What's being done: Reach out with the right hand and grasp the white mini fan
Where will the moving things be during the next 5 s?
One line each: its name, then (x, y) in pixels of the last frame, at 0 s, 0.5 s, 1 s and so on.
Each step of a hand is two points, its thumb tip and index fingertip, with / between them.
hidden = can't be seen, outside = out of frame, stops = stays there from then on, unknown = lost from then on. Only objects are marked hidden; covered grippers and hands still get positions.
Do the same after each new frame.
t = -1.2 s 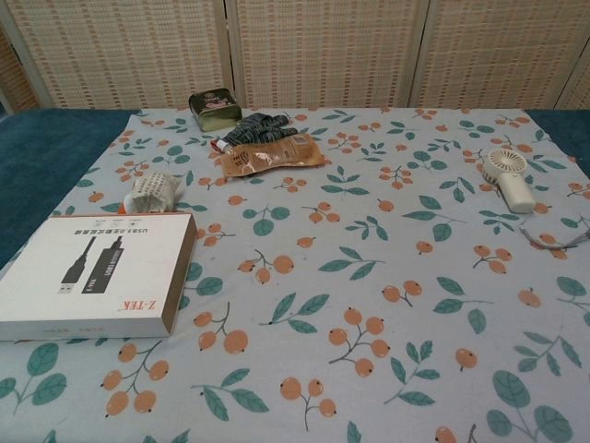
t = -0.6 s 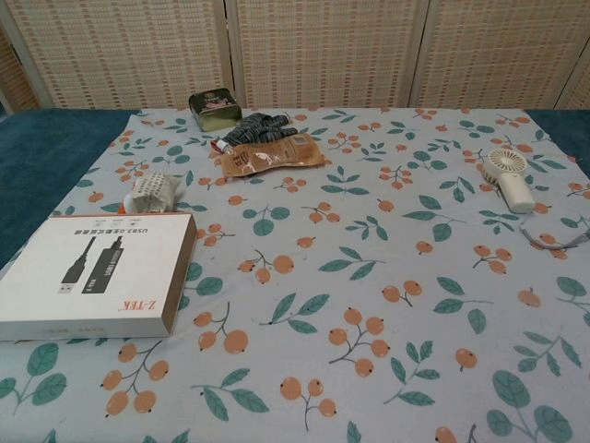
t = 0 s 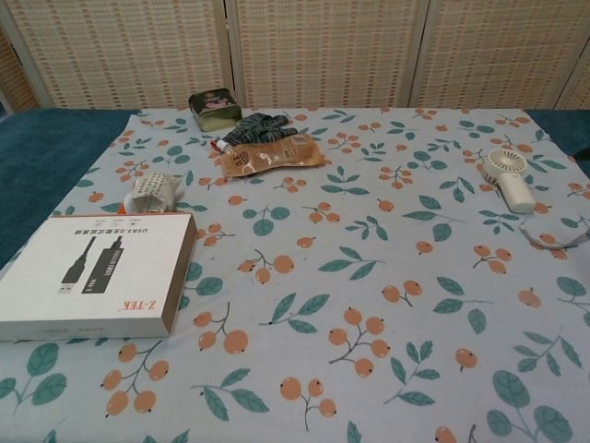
right hand: (588, 191)/(574, 157) (579, 187)/(545, 155) (534, 196)/(505, 167) (533, 190)/(509, 162) (532, 190)/(511, 164) (527, 197)/(506, 171) (528, 199)/(506, 172) (530, 197)/(508, 170) (532, 198)/(510, 171) (535, 197)/(513, 170) (539, 200)/(517, 171)

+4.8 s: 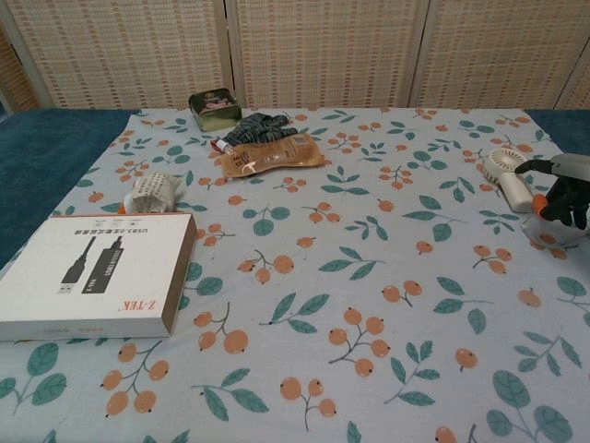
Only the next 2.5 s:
right hand: (538, 198)/(516, 171) (540, 201)/(519, 173) (542, 203)/(522, 174) (547, 205)/(527, 174) (550, 187)/(527, 158) (588, 156)/(563, 126)

